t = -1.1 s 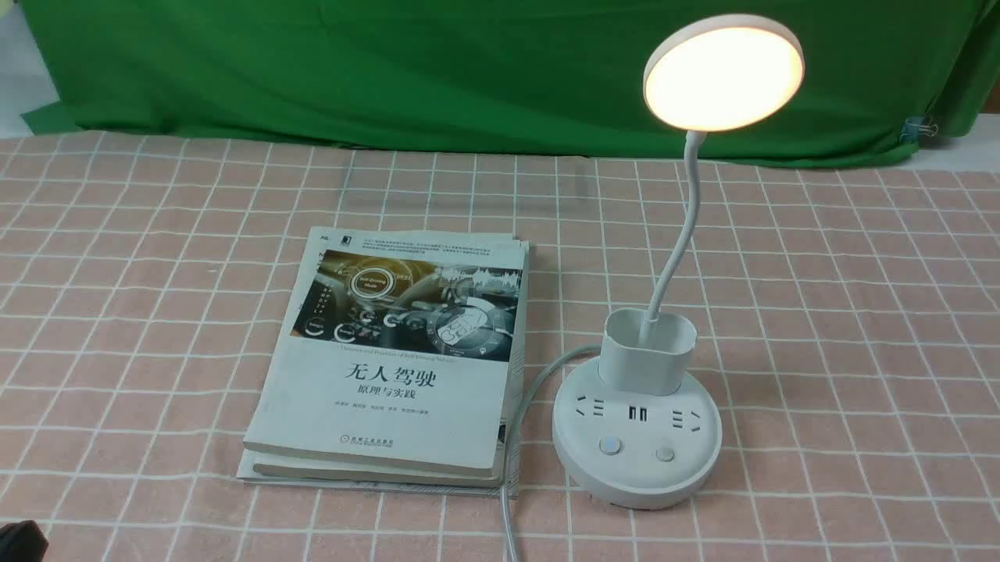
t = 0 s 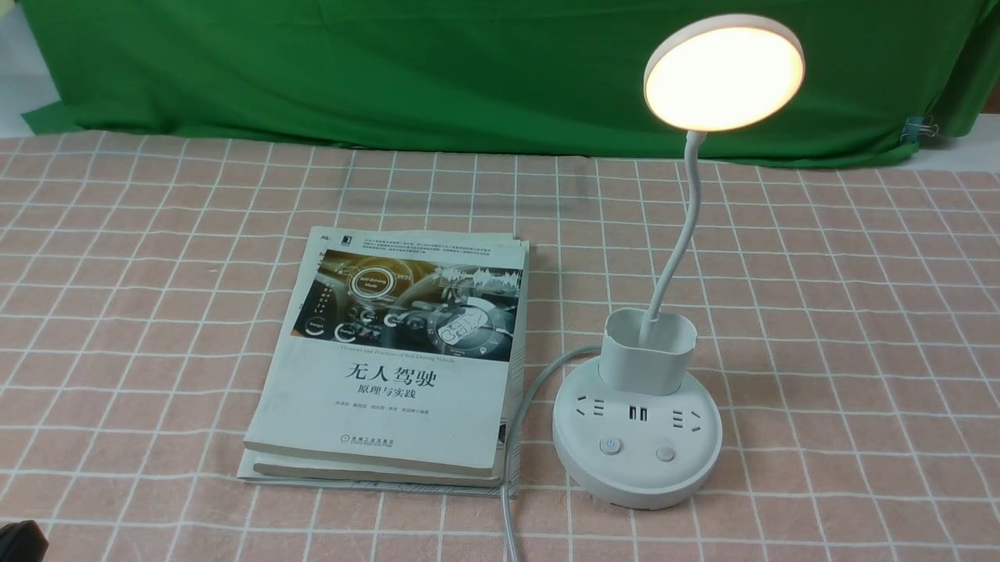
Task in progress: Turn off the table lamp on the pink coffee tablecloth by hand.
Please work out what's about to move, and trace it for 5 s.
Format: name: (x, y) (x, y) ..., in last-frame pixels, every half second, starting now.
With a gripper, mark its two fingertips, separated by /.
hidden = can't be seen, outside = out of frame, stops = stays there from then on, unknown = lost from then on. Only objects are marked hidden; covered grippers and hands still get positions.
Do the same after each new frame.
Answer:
robot's right gripper: outside outside outside (861, 462)/(866, 461) (666, 427)/(671, 426) (635, 403)/(639, 402) (639, 378)/(643, 377) (637, 412)/(641, 410) (639, 407)/(643, 405) (656, 386)/(660, 385) (791, 409)/(797, 405)

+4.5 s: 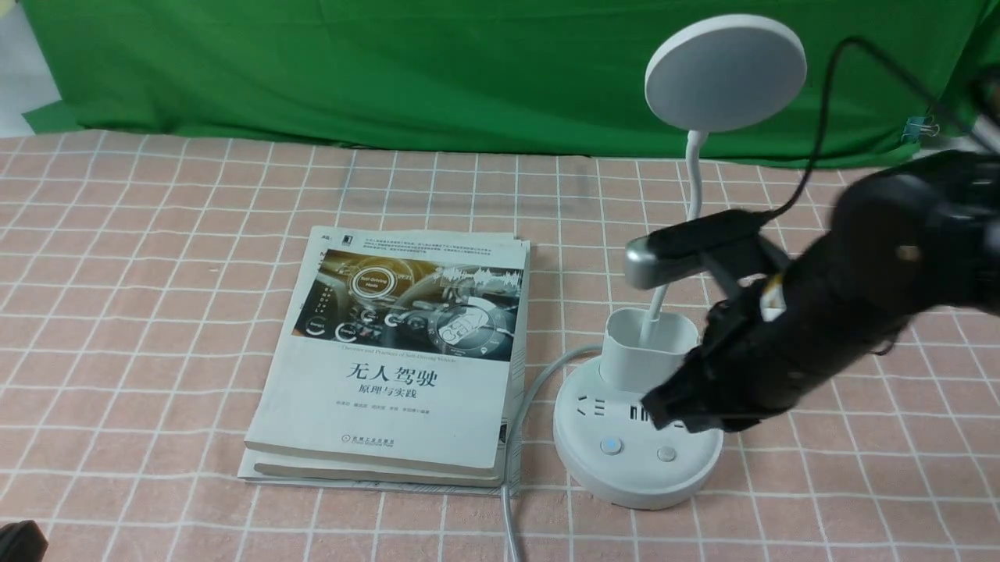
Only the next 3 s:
robot's right gripper: (664, 385)/(668, 383) (796, 400)/(803, 397) (935, 358)/(940, 356) outside outside stops

